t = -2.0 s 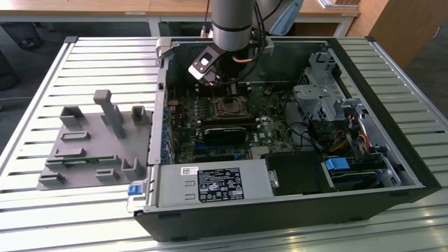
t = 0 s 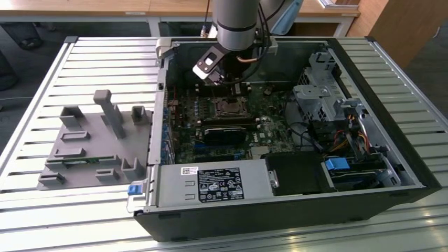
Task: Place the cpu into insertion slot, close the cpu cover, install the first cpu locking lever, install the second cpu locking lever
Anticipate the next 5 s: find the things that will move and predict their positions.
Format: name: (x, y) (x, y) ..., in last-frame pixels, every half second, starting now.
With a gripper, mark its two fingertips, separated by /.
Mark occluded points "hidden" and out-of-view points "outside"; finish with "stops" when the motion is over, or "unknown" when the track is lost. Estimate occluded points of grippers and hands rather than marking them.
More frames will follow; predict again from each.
gripper: (235, 112)/(234, 112) (235, 111)/(235, 111) (235, 109)/(235, 109) (235, 106)/(235, 106) (235, 104)/(235, 104) (235, 101)/(235, 101) stops

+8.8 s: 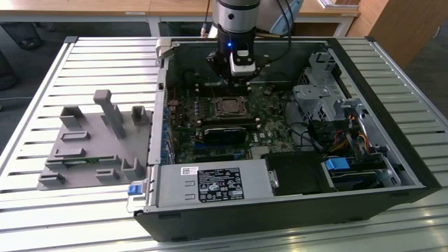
gripper: (234, 102)/(233, 102) (233, 102)/(233, 102) (233, 102)/(233, 102) (233, 102)/(233, 102) (233, 102)/(233, 102) (233, 102)/(233, 102) (229, 103)/(228, 103) (225, 103)/(224, 103) (222, 103)/(222, 103) (220, 101)/(220, 101) (217, 101)/(216, 101)

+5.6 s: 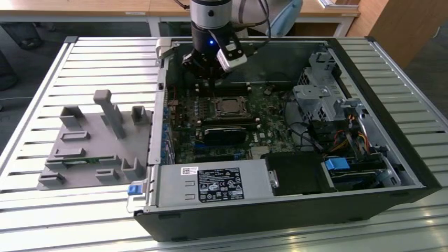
gripper: (213, 101)/(213, 101) (211, 101)/(210, 101) (209, 101)/(209, 101) (208, 100)/(208, 100) (207, 98)/(207, 98) (206, 97)/(206, 97) (206, 96)/(206, 96) (206, 95)/(206, 95) (206, 95)/(206, 95) (208, 95)/(207, 95) (211, 94)/(211, 94)

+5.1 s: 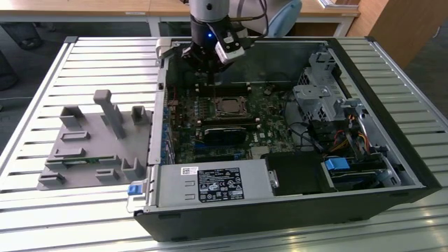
metal CPU locking lever: (215, 90) (220, 90) (223, 91) stops
gripper: (212, 94)/(211, 94) (216, 94)/(216, 94) (222, 94)/(222, 94) (225, 94)/(225, 94) (226, 95)/(226, 95) (226, 95)/(226, 95) (227, 96)/(227, 96) (229, 95)/(229, 95) (231, 95)/(231, 95) stops

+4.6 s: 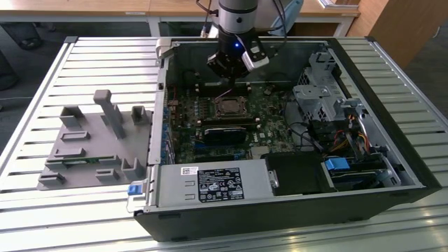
gripper: (233, 96)/(232, 96) (234, 98)/(233, 98) (235, 99)/(234, 99) (236, 100)/(235, 100) (237, 100)/(236, 100) (237, 101)/(237, 101) (237, 102)/(237, 102) stops

